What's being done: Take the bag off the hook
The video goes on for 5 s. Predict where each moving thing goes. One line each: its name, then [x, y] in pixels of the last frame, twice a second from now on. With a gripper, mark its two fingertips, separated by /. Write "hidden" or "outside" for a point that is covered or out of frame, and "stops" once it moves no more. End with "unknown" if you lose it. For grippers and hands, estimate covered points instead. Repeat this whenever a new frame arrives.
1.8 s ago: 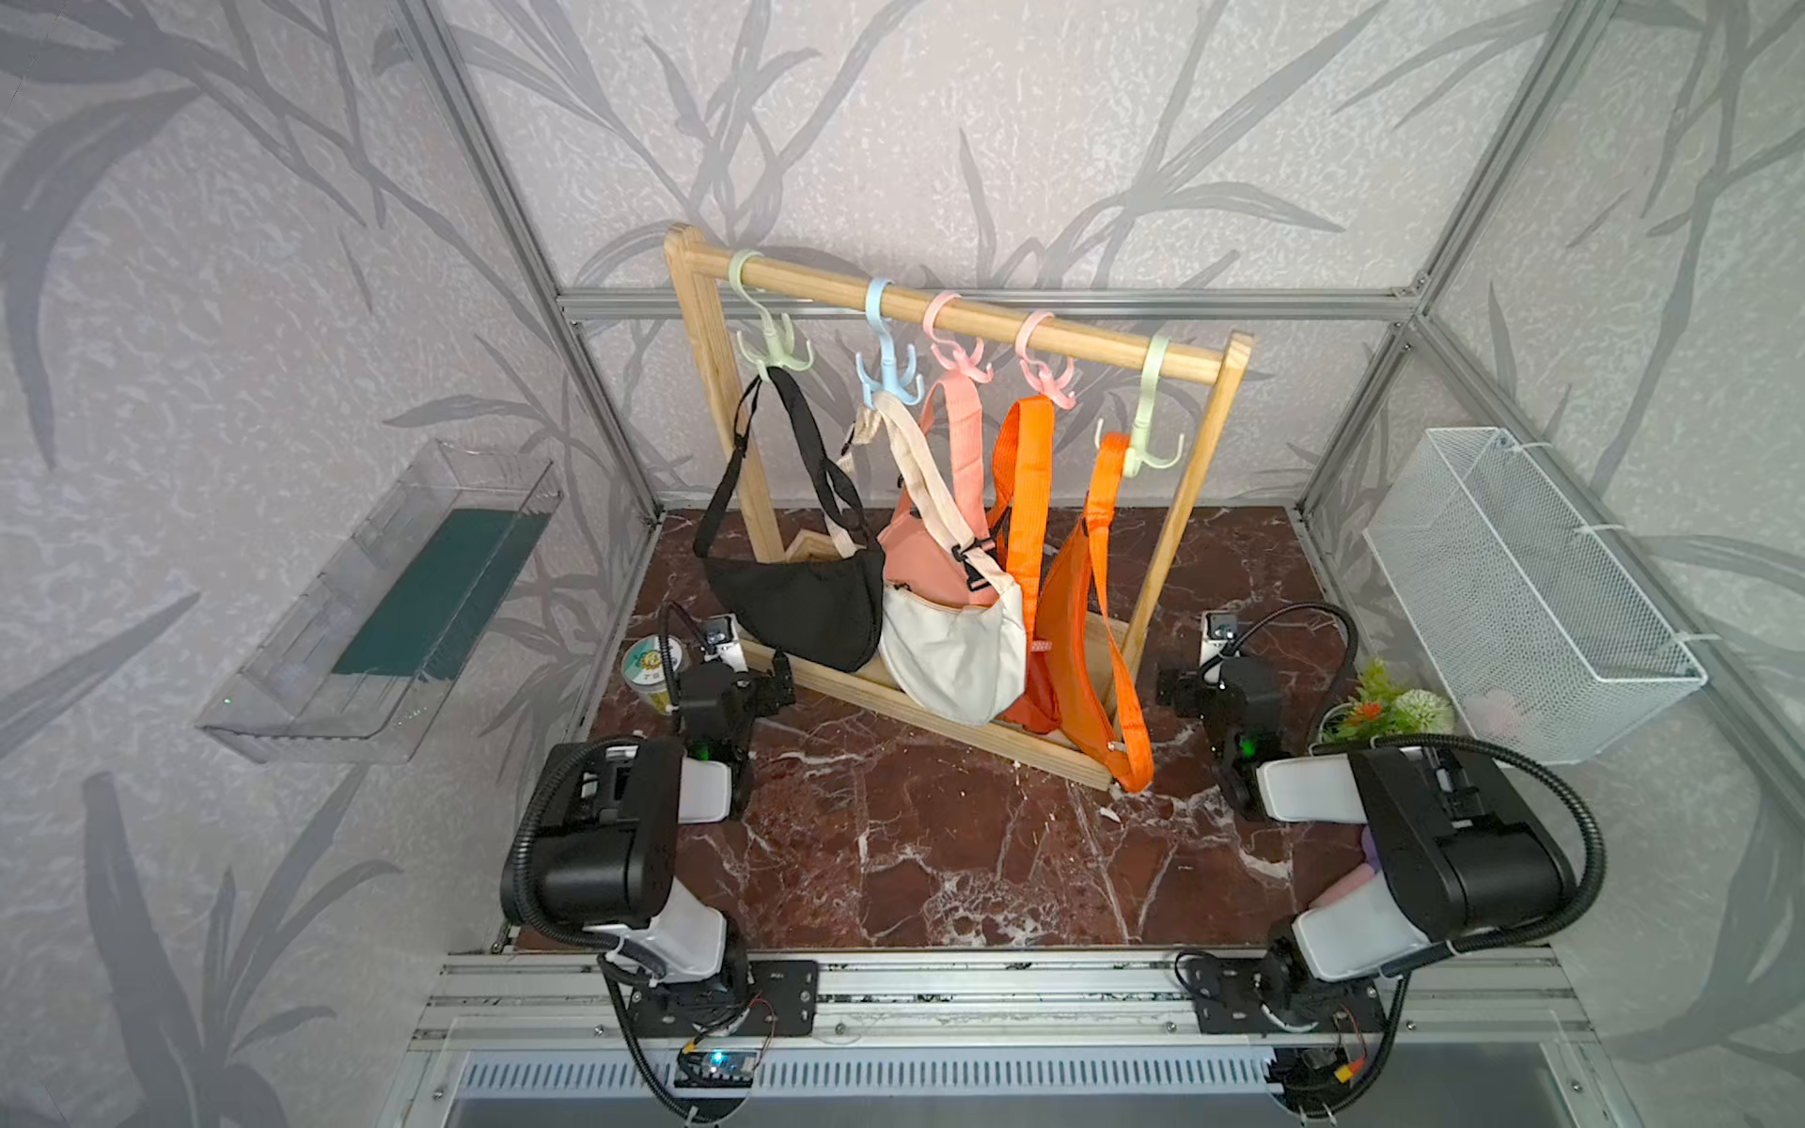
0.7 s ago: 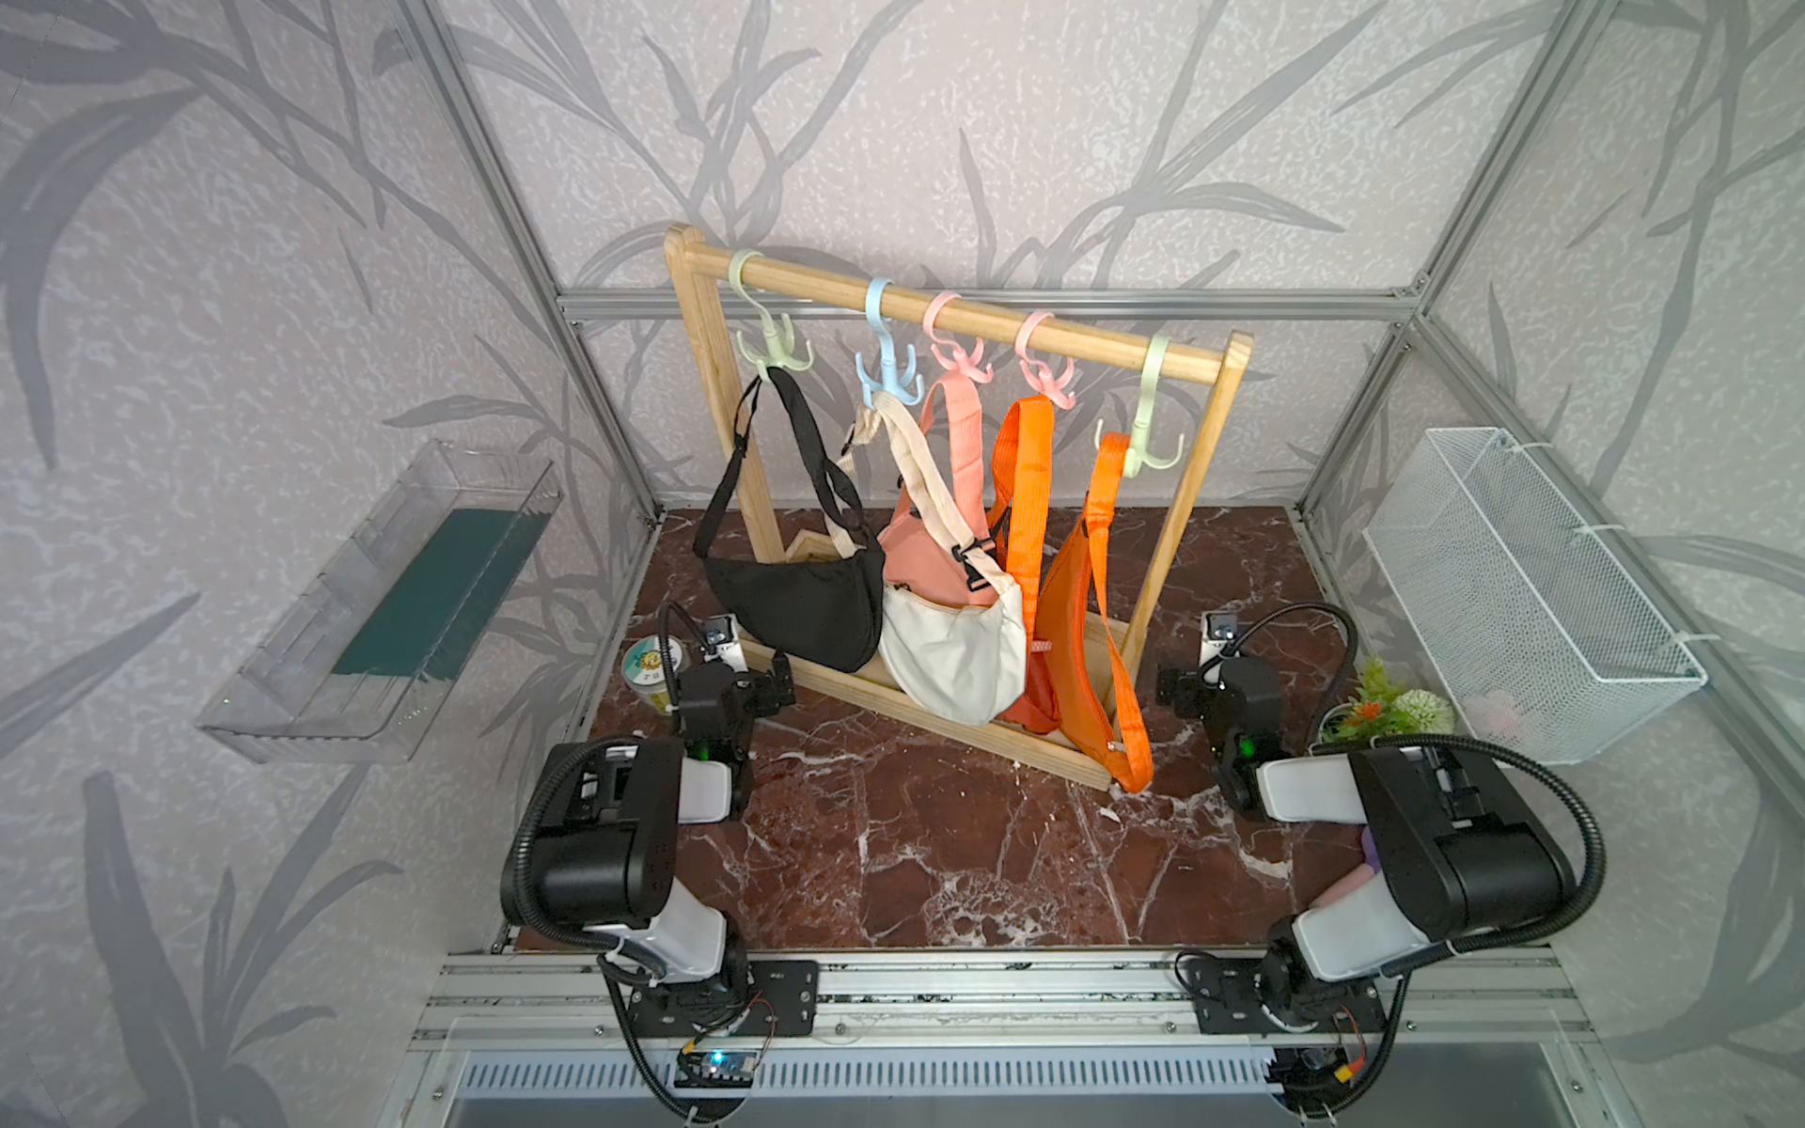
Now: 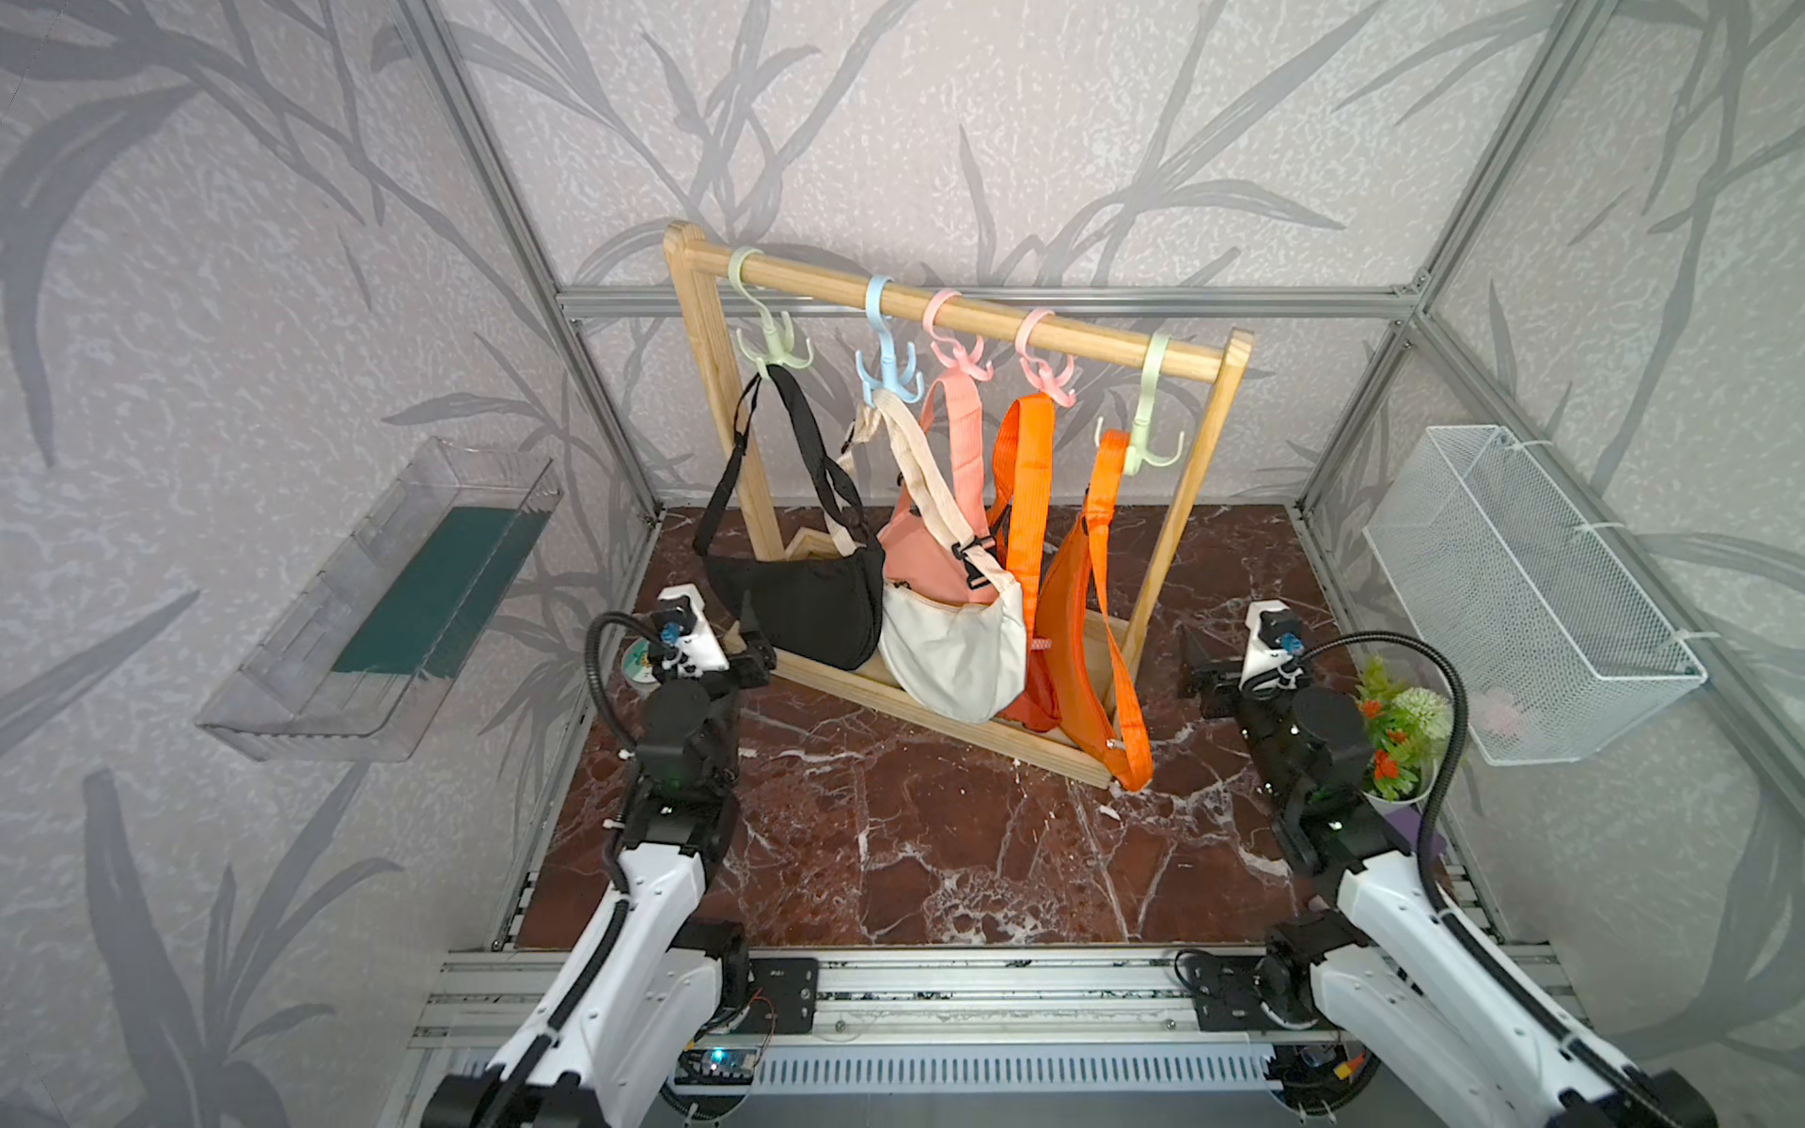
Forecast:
wooden hanging rack: [945, 522] [945, 522] [945, 522] [945, 522] [945, 522] [945, 522] [945, 522] [947, 517] [943, 507] [955, 492] [971, 478]
orange crescent bag: [1089, 640] [1089, 640] [1089, 640] [1089, 640] [1089, 640] [1089, 640] [1089, 640] [1093, 633] [1094, 618] [1113, 594] [1134, 570]
dark orange waist bag: [1021, 578] [1021, 578] [1021, 578] [1021, 578] [1021, 578] [1021, 578] [1021, 578] [1023, 574] [1021, 563] [1029, 546] [1043, 529]
cream shoulder bag: [948, 618] [948, 618] [948, 618] [948, 618] [948, 618] [948, 618] [948, 618] [950, 615] [953, 608] [968, 594] [987, 581]
pink waist bag: [939, 530] [939, 530] [939, 530] [939, 530] [939, 530] [939, 530] [939, 530] [941, 528] [942, 523] [955, 513] [971, 504]
robot's left gripper: [690, 609]/[749, 599] [671, 529]/[723, 519] [693, 454]/[734, 445] [673, 436]/[716, 423] [649, 401]/[692, 384] [665, 391]/[707, 374] [684, 398]/[727, 384] [703, 381]/[734, 373] [712, 376]/[733, 371] [725, 390]/[744, 386] [745, 396]/[761, 395]
robot's right gripper: [1185, 632]/[1260, 626] [1193, 645]/[1254, 642] [1155, 647]/[1204, 645] [1161, 660]/[1207, 652] [1138, 659]/[1181, 651] [1120, 606]/[1170, 597] [1137, 599]/[1193, 591] [1124, 589]/[1177, 582] [1125, 568]/[1161, 563] [1145, 531]/[1178, 529] [1159, 503]/[1189, 501]

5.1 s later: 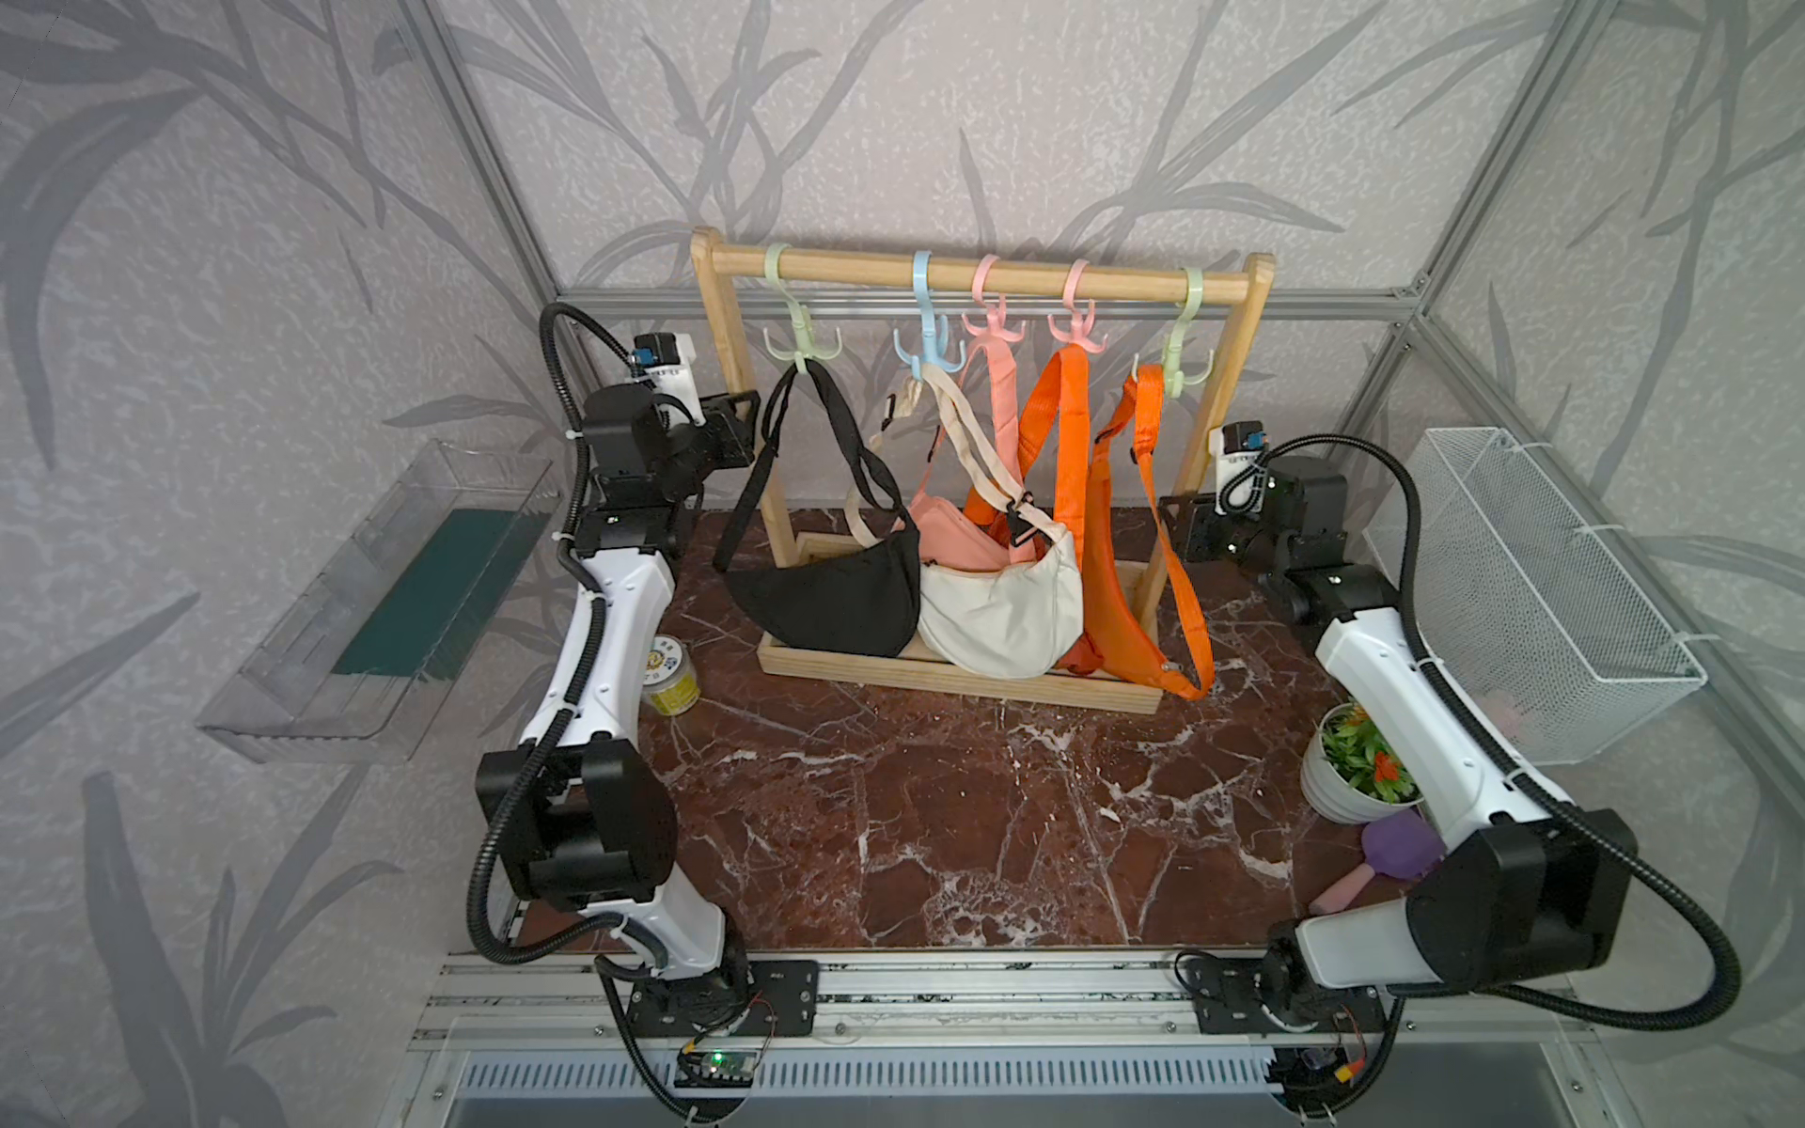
wooden hanging rack: [976, 474] [931, 465] [891, 454] stops
orange crescent bag: [1139, 564] [1103, 553] [1065, 539] [1055, 536] [1055, 536] [1055, 536] [1055, 536] [1055, 536] [1061, 532] [1083, 535] [1070, 510]
dark orange waist bag: [1046, 525] [1012, 516] [977, 505] stops
black shoulder bag: [826, 564] [793, 558] [764, 547] stops
cream shoulder bag: [993, 578] [965, 570] [929, 556] stops
pink waist bag: [976, 502] [942, 493] [909, 485] stops
robot's left gripper: [741, 398]/[757, 396] [698, 394]/[714, 391] [654, 381]/[669, 376] [631, 379]/[668, 363] [612, 382]/[654, 362] [755, 427]/[799, 427] [860, 449]/[895, 466] [856, 449]/[894, 467] [844, 406]/[887, 422] [898, 369]/[941, 394] [933, 350]/[976, 375]
robot's right gripper: [1156, 503]/[1186, 501] [1116, 491]/[1145, 489] [1065, 472]/[1093, 470] [1062, 475]/[1108, 468] [1081, 465]/[1131, 452] [1048, 455]/[1097, 438] [1030, 432]/[1078, 414] [1020, 431]/[1042, 423] [1059, 377]/[1083, 369] [1078, 340]/[1104, 327] [1059, 292]/[1086, 276]

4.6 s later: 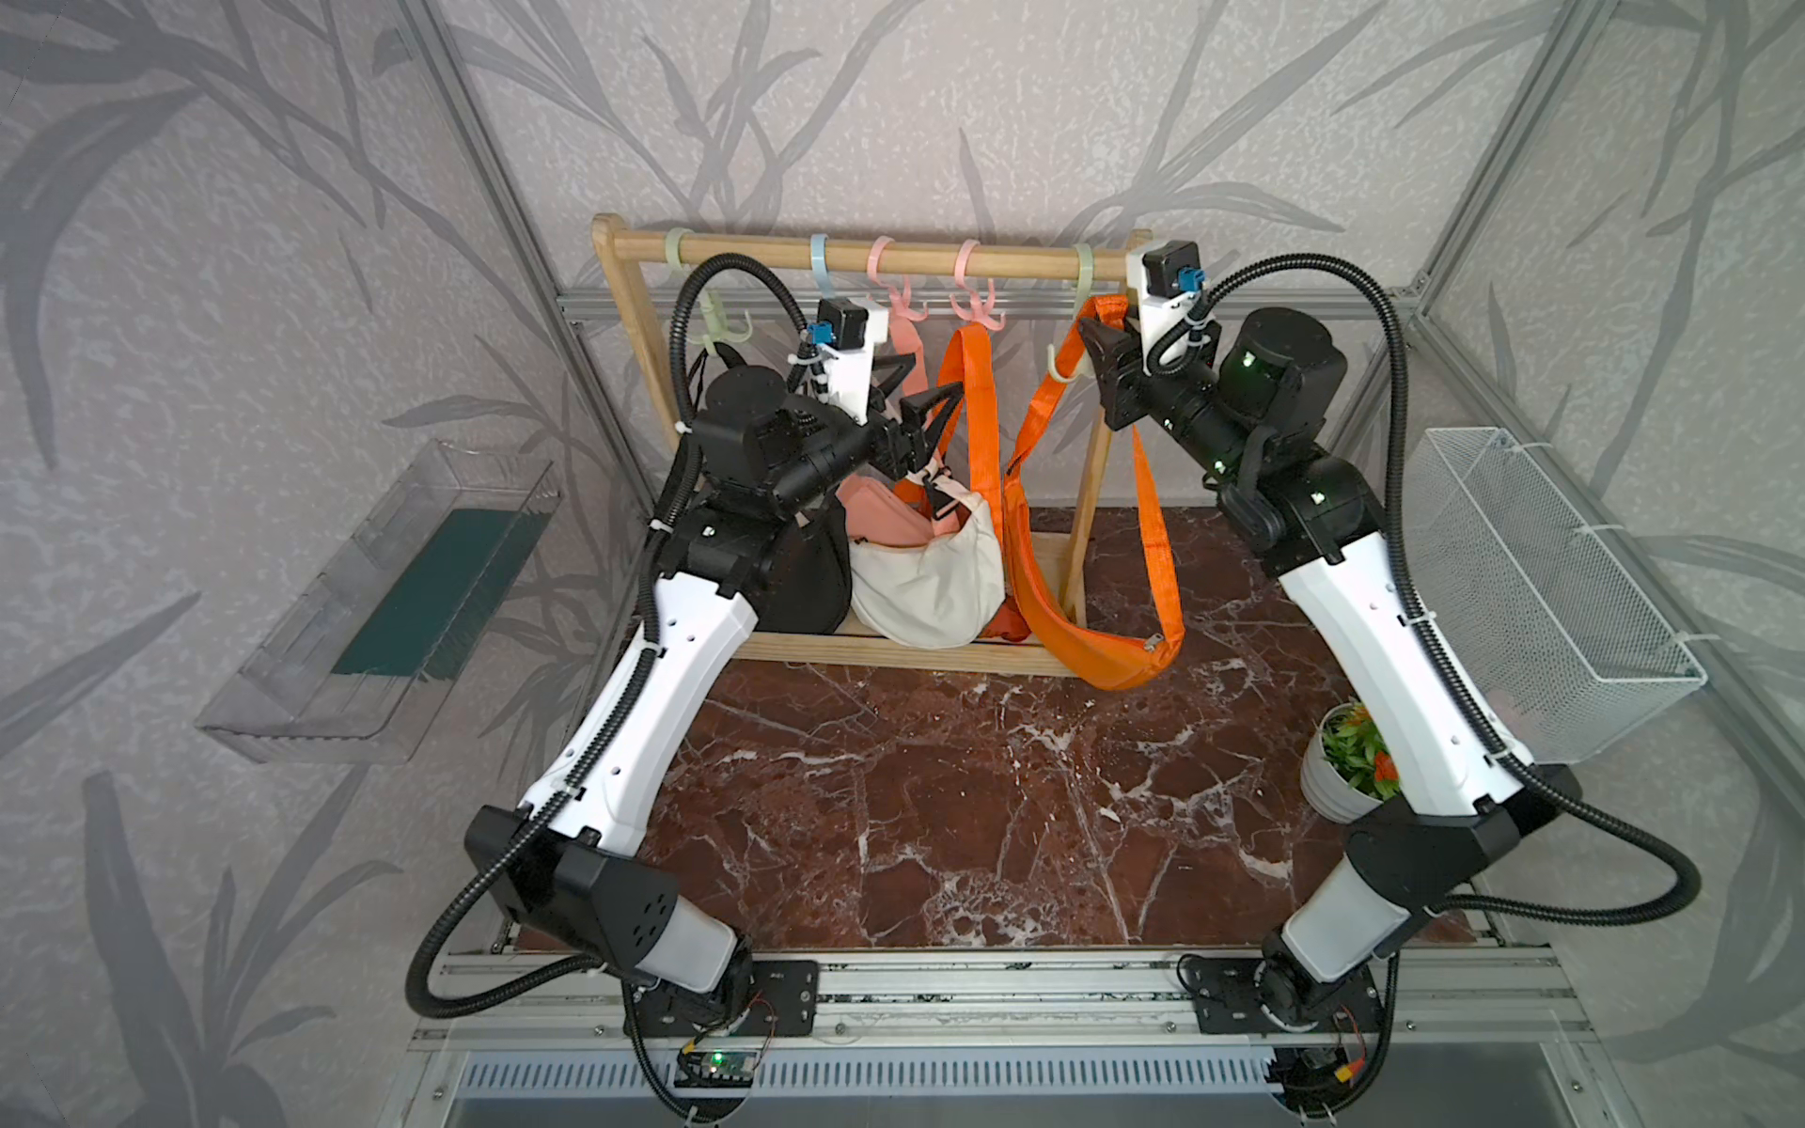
orange crescent bag: [1089, 536] [1064, 501] [1047, 475] [1065, 481] [1071, 488] [1087, 522] [1123, 641] [1091, 748] [1053, 773] [1035, 762] [1012, 745]
robot's left gripper: [911, 360]/[957, 387] [935, 350]/[978, 375] [935, 343]/[978, 366] [975, 354]/[1012, 377] [986, 356]/[1023, 379] [984, 357]/[1020, 389] [1017, 441]/[1043, 489] [1007, 565]/[1030, 621] [982, 603]/[1003, 661] [935, 590]/[967, 662] [961, 622]/[967, 638]
robot's right gripper: [1079, 324]/[1105, 310] [1047, 295]/[1073, 280] [1051, 279]/[1079, 265] [1063, 270]/[1092, 255] [1048, 271]/[1076, 250] [1083, 323]/[1111, 299] [1169, 418]/[1198, 387] [1098, 617]/[1114, 586] [1032, 641]/[1046, 609] [1010, 611]/[1024, 578] [995, 626]/[1007, 592]

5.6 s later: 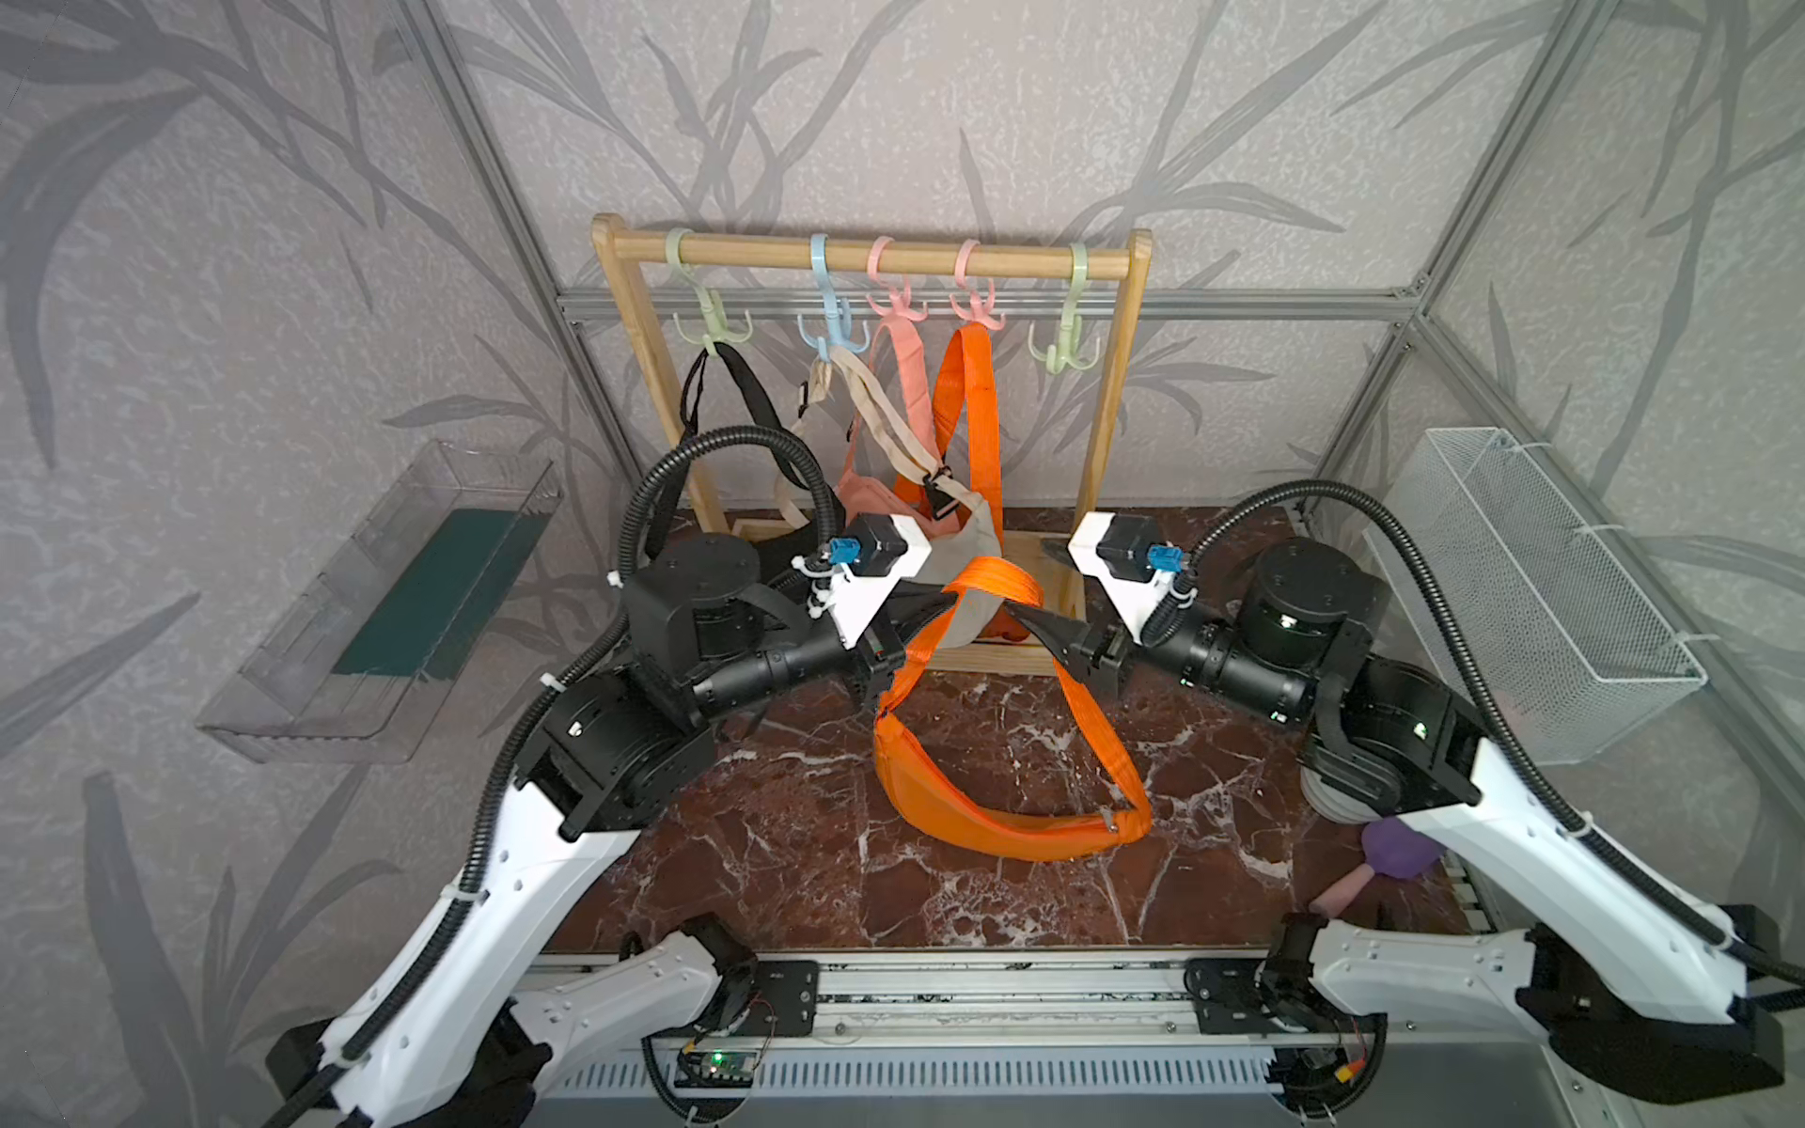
orange crescent bag: [1004, 750] [996, 747] [996, 744] [986, 744] [961, 734] [868, 755] [825, 788] [832, 818] stops
robot's left gripper: [956, 598]/[957, 599] [961, 577]/[962, 578] [949, 571]/[950, 572] [938, 572]/[939, 573] [860, 557]/[861, 558] [708, 583]/[709, 584] [699, 617]/[701, 617] [686, 594]/[687, 594] [702, 612]/[703, 613] [708, 614]/[708, 614] [708, 639]/[709, 639]
robot's right gripper: [1005, 605]/[1038, 550] [1005, 679]/[1036, 619] [1064, 724]/[1089, 675] [1056, 735]/[1066, 716] [1052, 715]/[1053, 713] [969, 772]/[970, 770] [901, 770]/[902, 768] [889, 704]/[890, 702] [866, 697]/[867, 696] [860, 711]/[861, 710] [879, 743]/[880, 742]

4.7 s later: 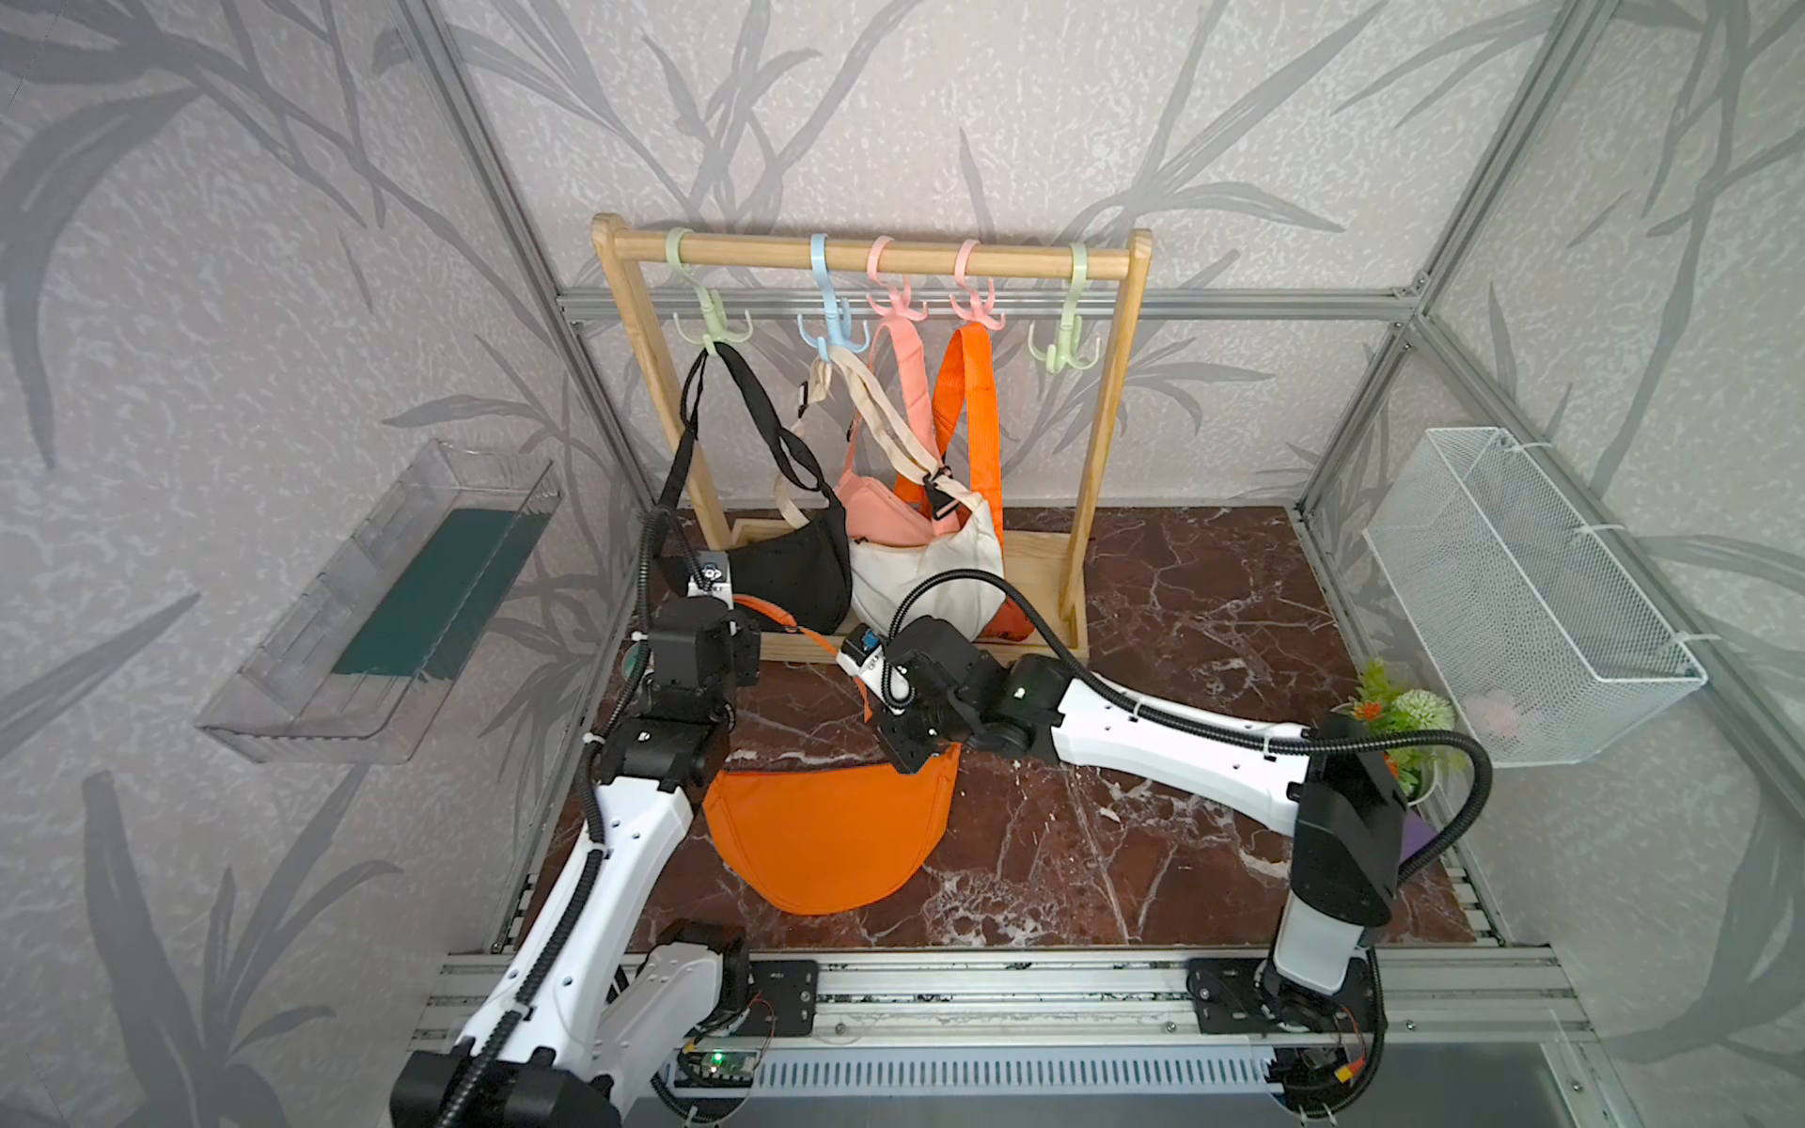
robot's left gripper: [710, 617]/[711, 617] [719, 676]/[720, 676] [735, 741]/[737, 741] [703, 788]/[735, 753] [695, 799]/[725, 761] [703, 775]/[726, 739] [716, 698]/[743, 666] [736, 561]/[768, 540] [812, 454]/[851, 451] [910, 422]/[942, 427] [940, 426]/[970, 432]
robot's right gripper: [869, 729]/[870, 727] [881, 760]/[882, 759] [902, 811]/[903, 809] [899, 828]/[914, 811] [910, 823]/[927, 803] [935, 813]/[952, 794] [955, 774]/[974, 758] [1014, 641]/[1033, 634] [1033, 556]/[1050, 551] [1009, 523]/[1027, 516] [981, 482]/[1007, 471]

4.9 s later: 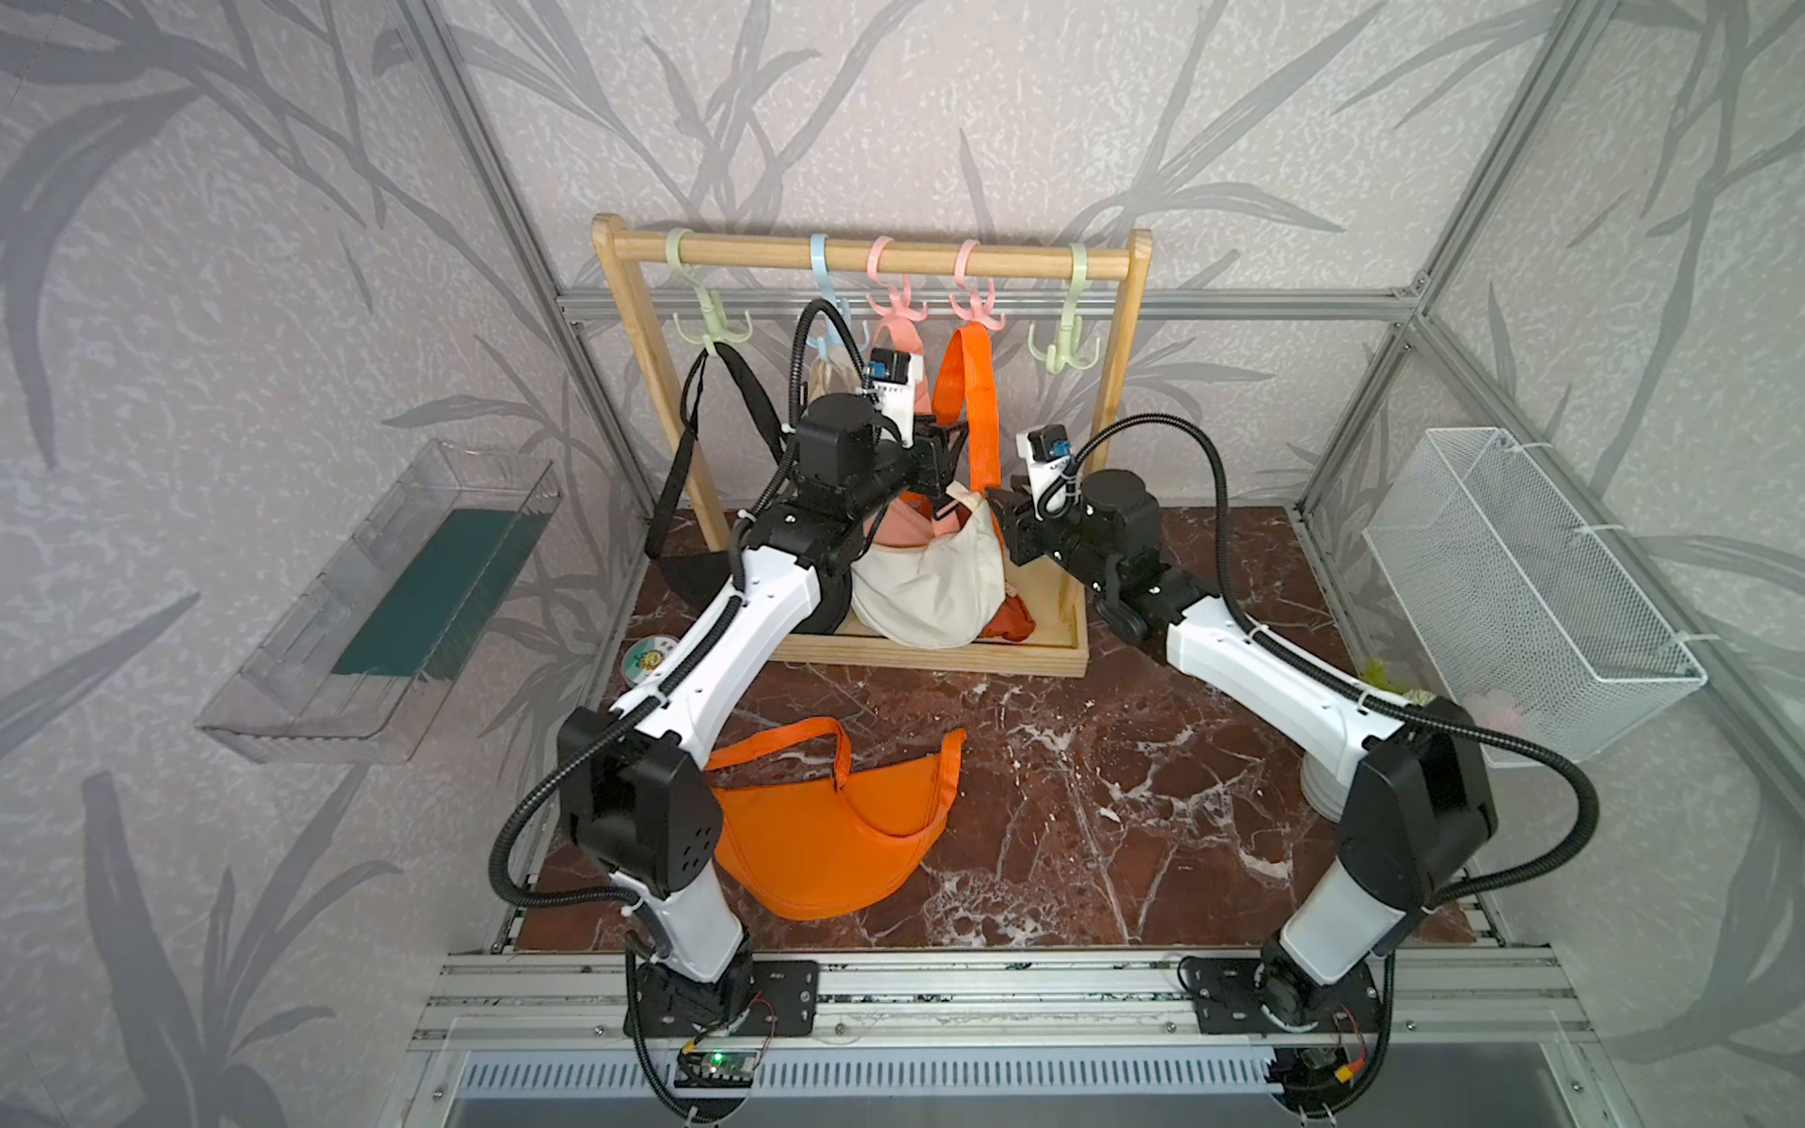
dark orange waist bag: [967, 502] [971, 500] [975, 498] [979, 496] [982, 496] [988, 495] [992, 491] [997, 485] [1013, 508] [1033, 542] [1045, 581]
cream shoulder bag: [919, 553] [920, 553] [921, 553] [922, 553] [924, 553] [925, 553] [925, 553] [925, 553] [898, 556] [861, 560] [827, 560]
pink waist bag: [900, 482] [901, 483] [902, 484] [902, 485] [906, 487] [908, 488] [908, 488] [908, 488] [911, 508] [914, 536] [907, 548]
robot's left gripper: [938, 421]/[969, 427] [930, 413]/[965, 418] [918, 402]/[961, 408] [924, 384]/[967, 391] [935, 375]/[975, 385] [964, 386]/[965, 386] [963, 379]/[963, 380] [962, 368]/[963, 368] [952, 359]/[953, 359] [954, 401]/[954, 402] [971, 429]/[972, 429]
robot's right gripper: [989, 490]/[1012, 479] [968, 477]/[999, 465] [996, 468]/[1003, 466] [999, 465]/[1004, 463] [1006, 465]/[1009, 464] [1009, 464]/[1012, 463] [1014, 462]/[1017, 462] [1021, 457]/[1024, 457] [1059, 440]/[1061, 440] [1102, 475]/[1104, 475] [1145, 518]/[1147, 518]

